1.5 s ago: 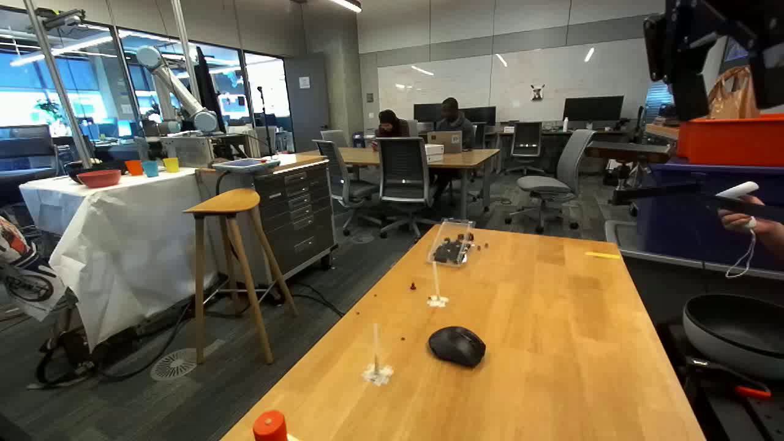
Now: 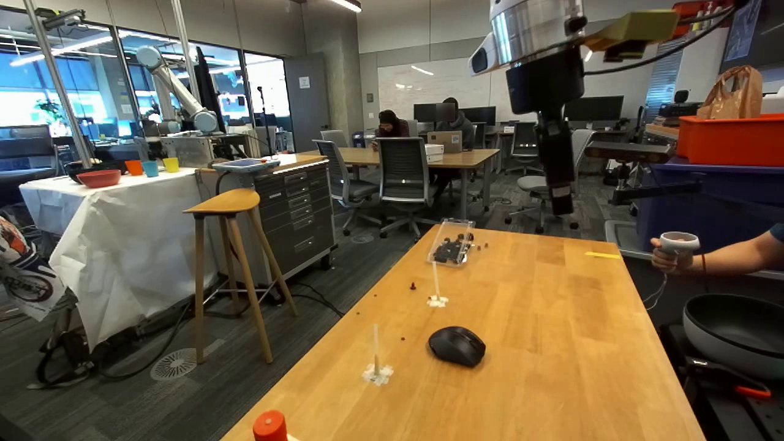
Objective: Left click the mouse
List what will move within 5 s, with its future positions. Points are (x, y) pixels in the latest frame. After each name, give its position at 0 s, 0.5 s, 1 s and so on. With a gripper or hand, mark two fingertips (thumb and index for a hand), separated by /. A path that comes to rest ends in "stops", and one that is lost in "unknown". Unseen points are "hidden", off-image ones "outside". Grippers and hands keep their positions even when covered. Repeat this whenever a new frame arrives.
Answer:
human hand: (674, 241)/(652, 243) (665, 257)/(641, 257) (660, 280)/(637, 280) (655, 297)/(639, 299) (652, 307)/(640, 311) (654, 315)/(643, 317) (658, 301)/(643, 302) (663, 275)/(641, 276) (671, 238)/(650, 237) (682, 211)/(661, 210) (683, 201)/(662, 198)
gripper: (559, 197)/(563, 211) (516, 247)/(516, 248) (491, 268)/(491, 268) (489, 300)/(489, 301) (484, 321)/(484, 322) (481, 332)/(481, 333) (483, 339)/(483, 339) (478, 335)/(478, 336) (458, 286)/(458, 287) (469, 226)/(468, 228) (480, 174)/(477, 179)

